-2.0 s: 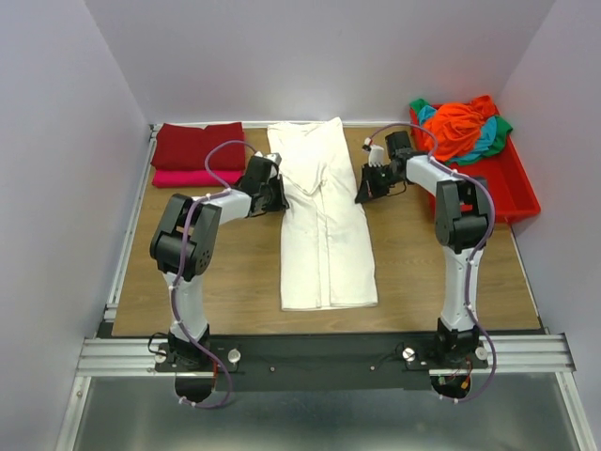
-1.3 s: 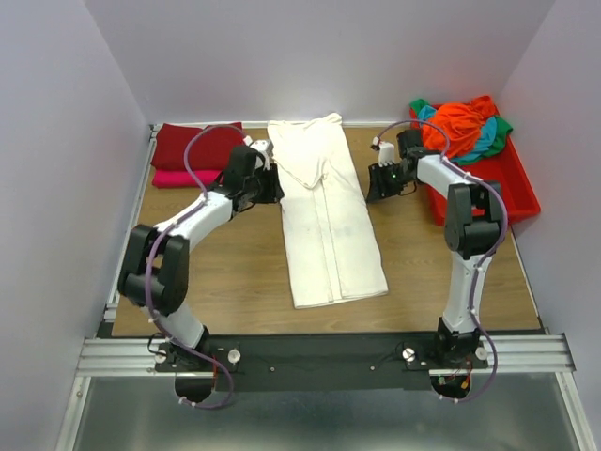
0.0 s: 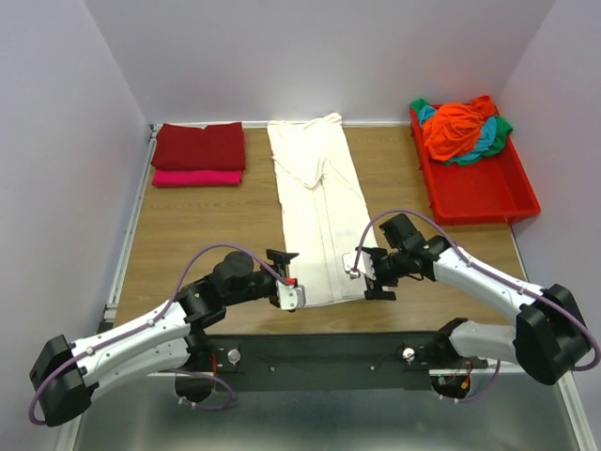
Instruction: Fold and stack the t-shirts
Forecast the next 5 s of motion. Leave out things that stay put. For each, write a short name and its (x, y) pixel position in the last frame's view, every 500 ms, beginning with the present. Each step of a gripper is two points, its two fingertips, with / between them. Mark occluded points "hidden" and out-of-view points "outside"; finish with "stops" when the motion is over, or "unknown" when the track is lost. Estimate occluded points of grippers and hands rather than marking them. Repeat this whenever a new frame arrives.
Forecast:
robot's left gripper: (300, 256)/(303, 285) (315, 284)/(310, 309) (316, 289)/(310, 312) (318, 288)/(313, 306) (315, 294)/(313, 301) (317, 296)/(317, 296) (311, 301)/(311, 301) (317, 319)/(317, 319) (321, 319)/(321, 319) (303, 252)/(303, 252) (297, 202)/(297, 202)
robot's right gripper: (368, 297)/(363, 269) (369, 301)/(363, 274) (369, 298)/(365, 281) (370, 290)/(368, 281) (370, 287)/(370, 283) (369, 285)/(369, 285) (365, 280)/(365, 280) (376, 295)/(376, 295) (381, 297)/(381, 297) (365, 243)/(365, 243) (349, 196)/(349, 196)

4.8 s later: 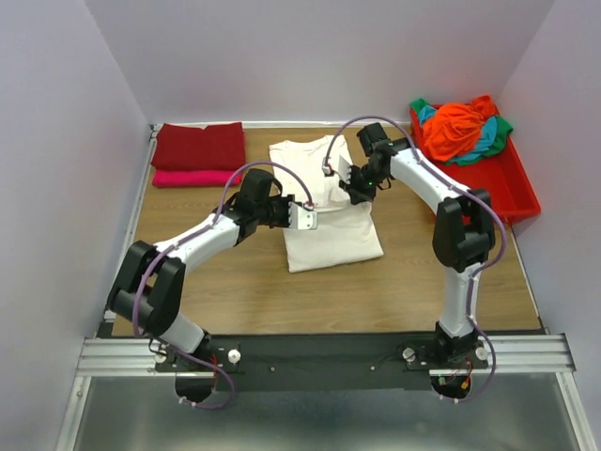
white t-shirt: (323, 205) (322, 200) (322, 198) (321, 197) (321, 196) (321, 196) (321, 196) (325, 201) (335, 221) (336, 214) (337, 194)
robot's left gripper: (298, 210)/(298, 210) (296, 198)/(296, 198) (282, 167)/(289, 185) (272, 157)/(285, 184) (304, 232)/(301, 259) (309, 243)/(305, 266) (306, 252)/(306, 252) (306, 255)/(306, 255) (313, 281)/(313, 281) (308, 232)/(308, 232) (313, 166)/(313, 166)
robot's right gripper: (352, 203)/(352, 203) (348, 194)/(348, 194) (342, 183)/(355, 162) (362, 204)/(370, 175) (363, 252)/(358, 225) (364, 251)/(359, 228) (365, 247)/(363, 235) (364, 247)/(364, 247) (377, 275)/(377, 275) (373, 236)/(373, 236) (373, 171)/(373, 171)

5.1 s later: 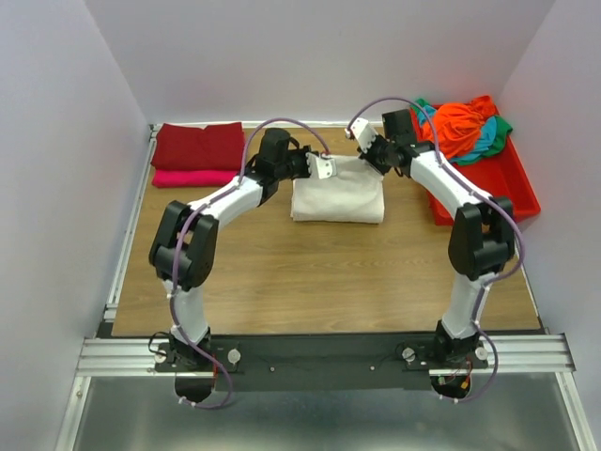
robot's left gripper: (313, 156)/(313, 156) (313, 143)/(313, 143) (312, 144)/(312, 144) (309, 155)/(309, 155) (314, 197)/(314, 197) (315, 224)/(315, 224) (315, 232)/(315, 232) (307, 200)/(307, 200) (303, 169)/(303, 169) (303, 150)/(303, 150) (299, 141)/(304, 148)
robot's right gripper: (372, 163)/(372, 163) (366, 156)/(366, 156) (366, 155)/(366, 155) (369, 160)/(369, 160) (374, 194)/(374, 194) (380, 225)/(380, 225) (380, 233)/(380, 233) (377, 206)/(377, 206) (366, 175)/(366, 175) (362, 165)/(362, 165) (361, 164)/(366, 158)

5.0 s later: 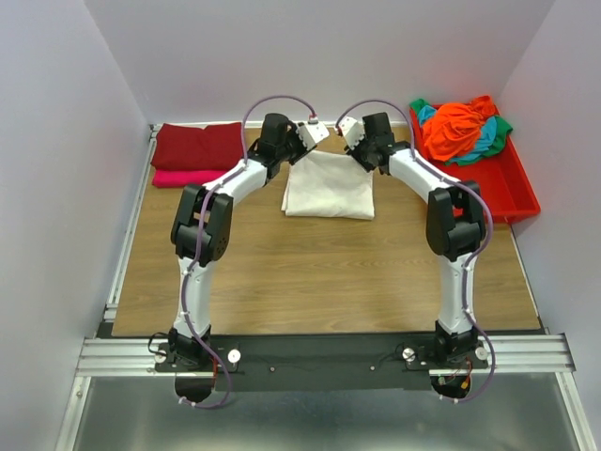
white t-shirt: (329, 186) (329, 186) (330, 186) (334, 185) (334, 184) (334, 184) (334, 184) (341, 188) (348, 192) (297, 171) (267, 163)
robot's left gripper: (299, 141)/(304, 148) (274, 118)/(291, 130) (309, 168)/(314, 171) (306, 197)/(310, 198) (286, 165)/(303, 172) (283, 153)/(300, 159) (291, 167)/(307, 170) (301, 179)/(309, 180) (314, 191)/(314, 191) (272, 149)/(272, 149) (240, 147)/(240, 147)
robot's right gripper: (361, 164)/(367, 158) (366, 157)/(388, 145) (352, 171)/(354, 170) (368, 171)/(371, 170) (378, 164)/(392, 160) (371, 197)/(387, 182) (374, 220)/(385, 205) (381, 216)/(392, 202) (389, 214)/(400, 200) stops

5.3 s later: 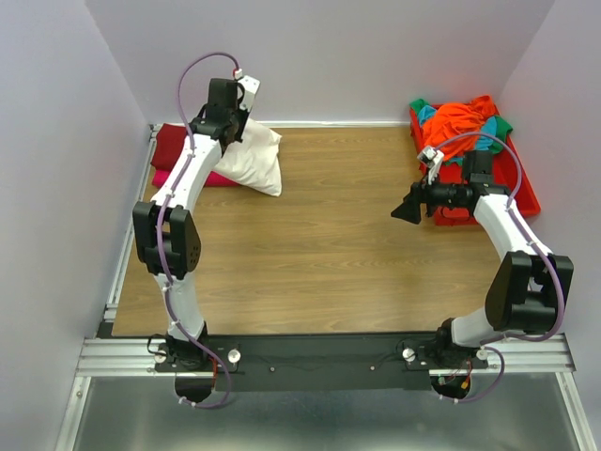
white t-shirt: (249, 158) (248, 150) (249, 150) (251, 152) (272, 164) (303, 178) (315, 197) (302, 215) (295, 222) stops
robot's left gripper: (232, 129)/(232, 129) (230, 116)/(230, 116) (231, 120)/(231, 120) (236, 124)/(236, 124) (259, 150)/(259, 150) (301, 174)/(301, 174) (301, 202)/(301, 202) (267, 227)/(267, 227) (246, 239)/(263, 224) (239, 241)/(253, 224) (242, 230)/(250, 220)

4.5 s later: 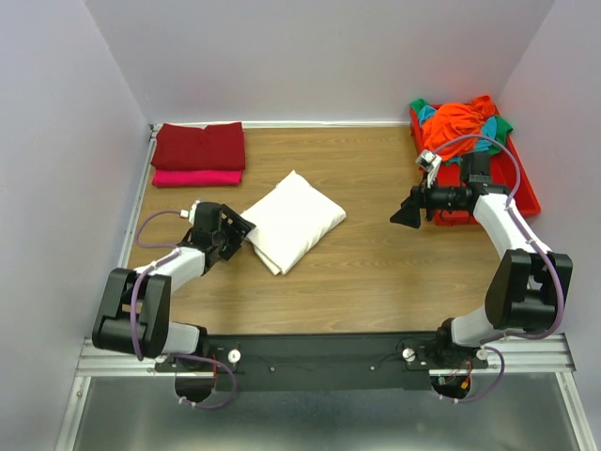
white t-shirt: (294, 222) (291, 222) (280, 214) (248, 189) (234, 167) (234, 150) (232, 136) (229, 126) (220, 122) (205, 121) (196, 124)
robot's left gripper: (239, 243)/(253, 225) (241, 231)/(250, 220) (243, 216)/(243, 216) (220, 149)/(220, 149) (215, 130)/(215, 130) (212, 109)/(212, 109) (207, 97)/(207, 97) (202, 88)/(202, 88) (189, 78)/(189, 78) (169, 88)/(169, 88) (161, 95)/(161, 95)

